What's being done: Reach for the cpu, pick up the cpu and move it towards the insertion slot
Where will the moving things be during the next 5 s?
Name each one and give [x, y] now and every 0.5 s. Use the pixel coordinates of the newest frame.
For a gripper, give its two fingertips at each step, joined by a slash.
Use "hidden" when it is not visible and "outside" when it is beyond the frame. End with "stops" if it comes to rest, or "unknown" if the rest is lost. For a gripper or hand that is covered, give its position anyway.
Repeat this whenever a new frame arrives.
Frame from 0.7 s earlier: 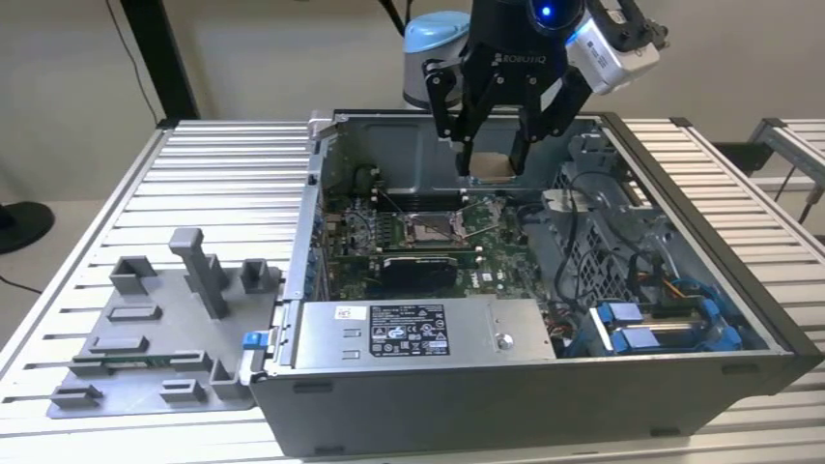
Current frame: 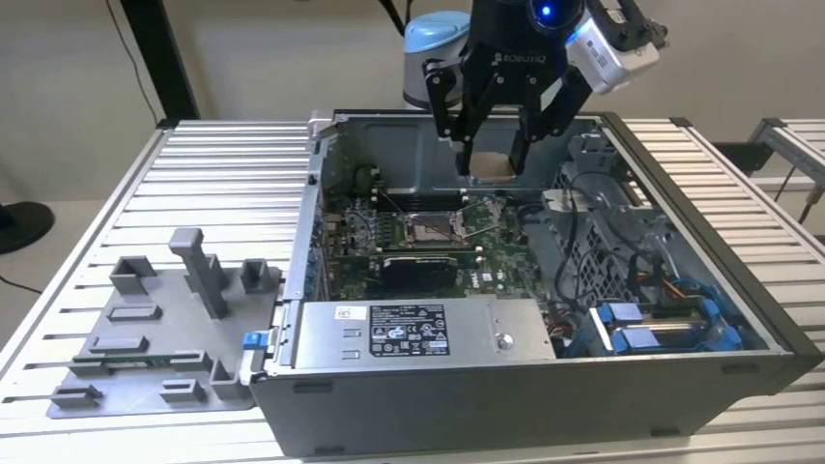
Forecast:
square cpu chip: [490, 166] [488, 163] [486, 158] [485, 152] [483, 145] [481, 138] [477, 131] [474, 124] [472, 118] [469, 113] [465, 107]
black two-finger gripper: [463, 174]/[518, 173] [461, 171]/[516, 169] [460, 166]/[513, 165] [458, 159]/[511, 158] [457, 152]/[508, 151] [455, 144]/[505, 144] [453, 138]/[502, 138] [451, 130]/[499, 130] [449, 125]/[496, 125] [446, 119]/[493, 119] [443, 112]/[489, 113]

